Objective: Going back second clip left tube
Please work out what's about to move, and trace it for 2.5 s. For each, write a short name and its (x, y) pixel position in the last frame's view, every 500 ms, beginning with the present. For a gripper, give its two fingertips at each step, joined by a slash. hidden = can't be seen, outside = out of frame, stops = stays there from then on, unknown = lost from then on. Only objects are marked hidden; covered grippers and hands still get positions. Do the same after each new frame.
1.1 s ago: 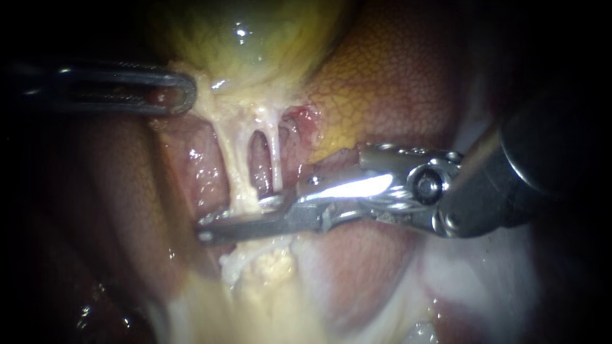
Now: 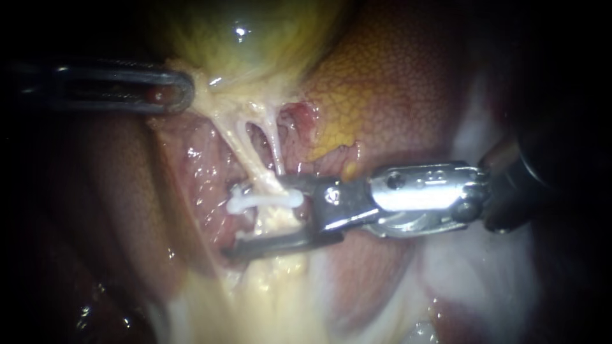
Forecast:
white surgical clip: (265, 201) (250, 204) (238, 207) (238, 207) (243, 209) (251, 211)
left gripper: (192, 87)/(190, 97) (191, 86)/(189, 97) (189, 86)/(188, 97) (189, 86)/(188, 97) (200, 88)/(198, 100) (215, 92)/(213, 103)
right gripper: (232, 189)/(225, 254) (265, 183)/(261, 252) (301, 176)/(300, 247) (342, 167)/(342, 240) (359, 164)/(362, 238) (364, 164)/(368, 237)

